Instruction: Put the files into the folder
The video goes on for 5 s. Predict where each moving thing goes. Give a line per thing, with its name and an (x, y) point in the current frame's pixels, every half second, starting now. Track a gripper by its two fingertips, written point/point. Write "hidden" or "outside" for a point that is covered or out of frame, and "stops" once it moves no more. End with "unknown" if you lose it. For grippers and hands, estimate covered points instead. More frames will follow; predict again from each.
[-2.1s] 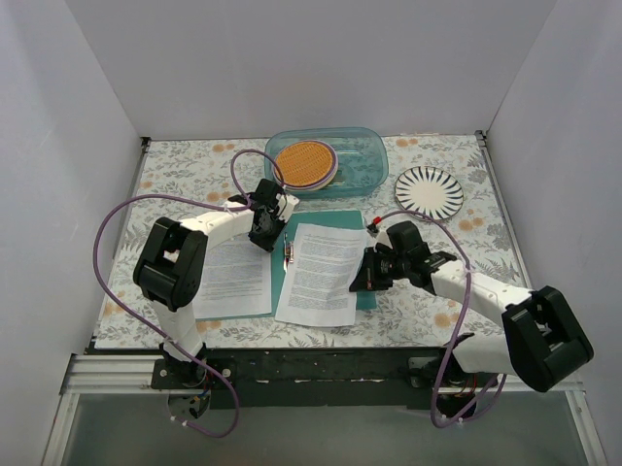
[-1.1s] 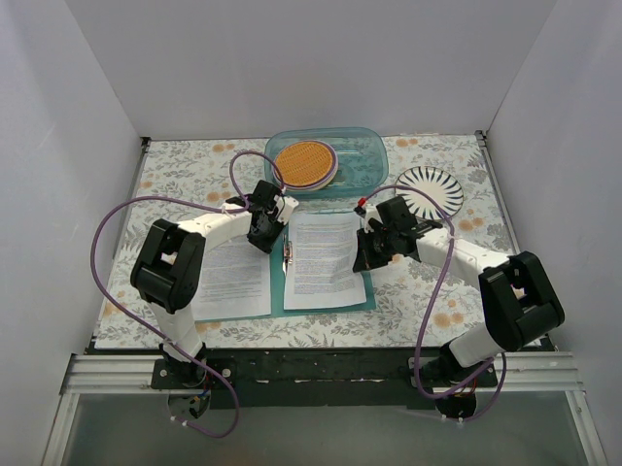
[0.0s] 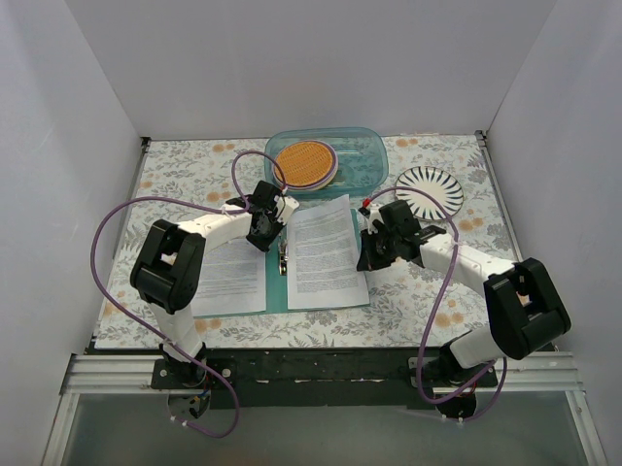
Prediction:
teal folder: (277, 262) (277, 262) (277, 262) (277, 262) (277, 262) (277, 262) (277, 262) (279, 263) (289, 271) stops
printed paper sheet: (325, 256) (323, 253) (325, 257) (323, 257) (322, 257) (322, 258) (324, 260) (326, 261) (337, 269) stops
printed paper sheet: (229, 265) (229, 265) (229, 265) (229, 265) (229, 265) (229, 265) (229, 265) (231, 266) (239, 274) stops
robot's left gripper: (263, 247)/(265, 249) (263, 247)/(265, 249) (263, 247)/(265, 249) (264, 248)/(266, 250) (264, 249)/(266, 250) (264, 249)/(266, 250) (263, 249)/(266, 251) (264, 250)/(266, 251) (278, 257)/(280, 258) (277, 257)/(279, 259) (268, 235)/(284, 241)
robot's right gripper: (358, 267)/(358, 267) (356, 266)/(356, 266) (359, 272)/(359, 272) (355, 268)/(355, 268) (354, 267)/(354, 267) (353, 269)/(353, 269) (346, 271)/(364, 263) (355, 247)/(361, 244) (338, 251)/(338, 251) (334, 253)/(334, 253) (320, 246)/(320, 246)

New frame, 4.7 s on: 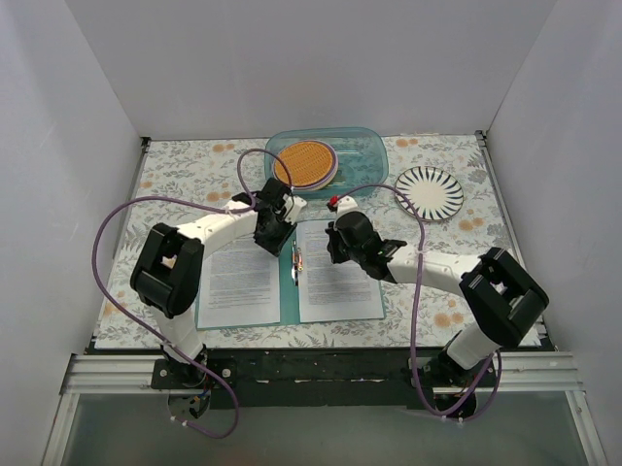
robot's left gripper: (272, 251)/(278, 255) (271, 231)/(288, 235) (277, 236)/(293, 238) (281, 235)/(296, 237) (286, 241)/(298, 244) (290, 241)/(295, 242) (293, 239)/(298, 240) (285, 236)/(299, 240) (286, 238)/(299, 241) (288, 239)/(296, 241) (290, 241)/(294, 242)
robot's right gripper: (329, 246)/(329, 246) (320, 250)/(320, 250) (319, 253)/(319, 253) stops

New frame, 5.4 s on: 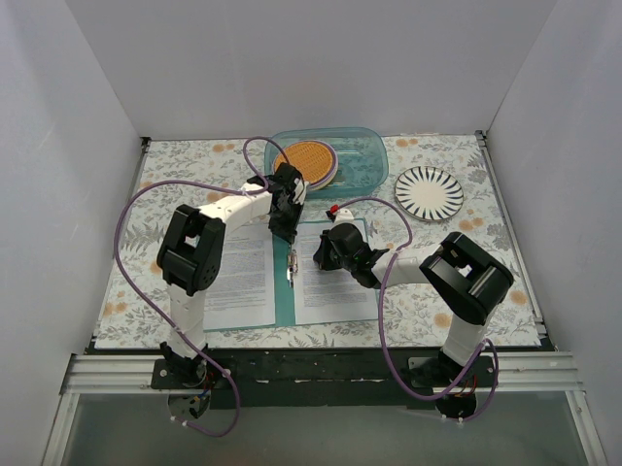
printed paper sheet: (236, 275) (237, 285) stops
robot's left gripper: (291, 241)/(294, 242) (293, 244)/(296, 245) (295, 261)/(298, 262) (292, 266)/(298, 267) (287, 248)/(293, 249) (284, 251)/(290, 253) stops
robot's right gripper: (316, 256)/(316, 256) (315, 256)/(315, 256) (313, 255)/(313, 255) (313, 255)/(313, 255) (313, 255)/(313, 255) (313, 257)/(313, 257) (309, 256)/(309, 256) (284, 265)/(284, 265) (284, 268)/(284, 268) (277, 271)/(277, 271) (277, 273)/(277, 273)

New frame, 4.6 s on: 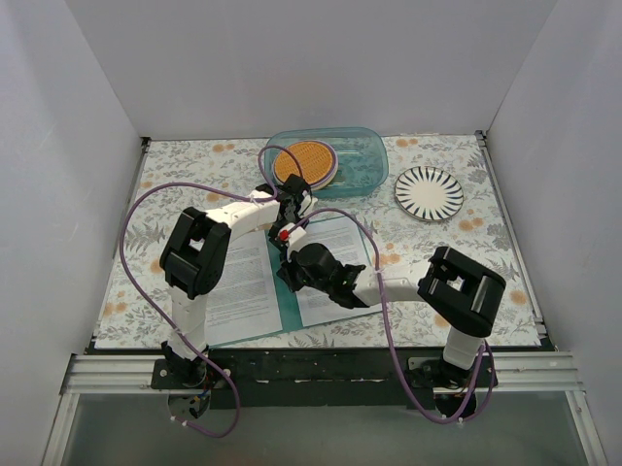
robot's right gripper: (277, 272)/(277, 272) (278, 274)/(278, 274) (280, 278)/(280, 278) stops

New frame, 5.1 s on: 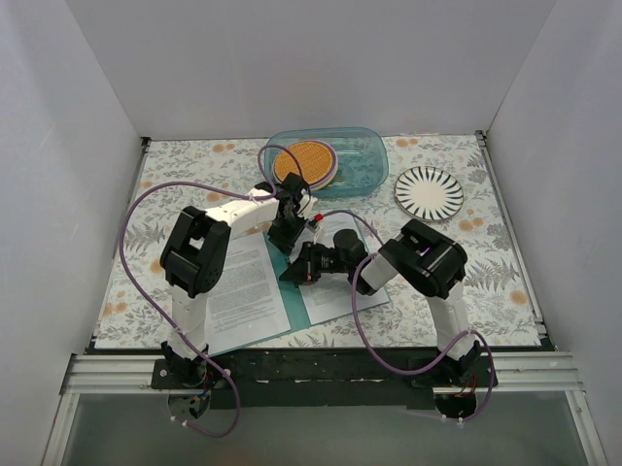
teal folder: (287, 279) (287, 278) (286, 277) (286, 277) (287, 277) (291, 285) (290, 279) (294, 265) (312, 257) (335, 253) (344, 255)
printed paper sheet: (335, 264) (334, 264) (333, 264) (332, 264) (332, 264) (338, 277) (338, 271) (339, 261) (344, 260) (345, 260) hidden
printed paper sheet: (237, 292) (237, 292) (237, 292) (237, 292) (237, 292) (242, 295) (243, 289) (247, 267) (264, 246) hidden hidden
robot's left gripper: (285, 252)/(290, 254) (287, 239)/(294, 242) (255, 203)/(269, 207) (226, 230)/(240, 233) (225, 230)/(238, 233) (231, 236)/(241, 239) (239, 247)/(249, 250) (230, 208)/(242, 211) (118, 126)/(163, 122) (155, 149)/(193, 147) (215, 199)/(247, 203)
robot's right gripper: (280, 276)/(280, 276) (273, 258)/(279, 252) (277, 325)/(296, 297) (262, 351)/(277, 319) (257, 356)/(269, 323) (252, 355)/(265, 324) (251, 353)/(254, 343) (273, 309)/(273, 309) (291, 305)/(291, 305) (341, 312)/(341, 312) (355, 314)/(356, 316)

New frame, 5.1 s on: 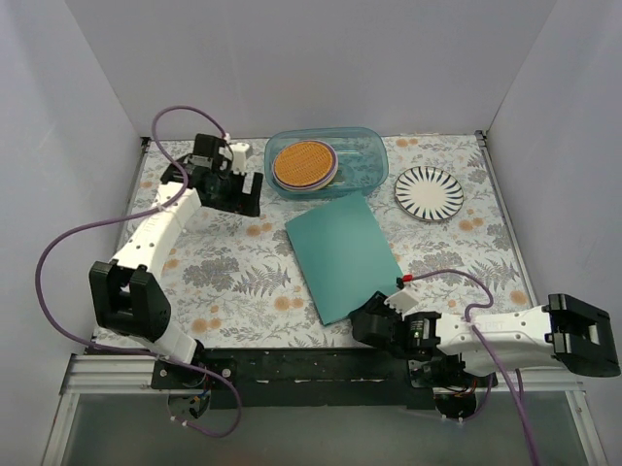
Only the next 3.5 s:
teal folder: (344, 256) (335, 255) (333, 255) (334, 255) (334, 255) (327, 256) (315, 255) (315, 255)
robot's left gripper: (227, 206)/(258, 212) (243, 225)/(270, 231) (253, 240)/(278, 246) (258, 238)/(283, 243) (259, 239)/(284, 244) (259, 241)/(284, 246) (257, 244)/(282, 250) (237, 220)/(269, 231)
robot's right gripper: (351, 313)/(359, 318) (315, 272)/(329, 276) (371, 264)/(385, 269) (365, 264)/(378, 268) (375, 256)/(388, 261) (361, 259)/(372, 262) (350, 265)/(364, 270) (344, 249)/(375, 246)

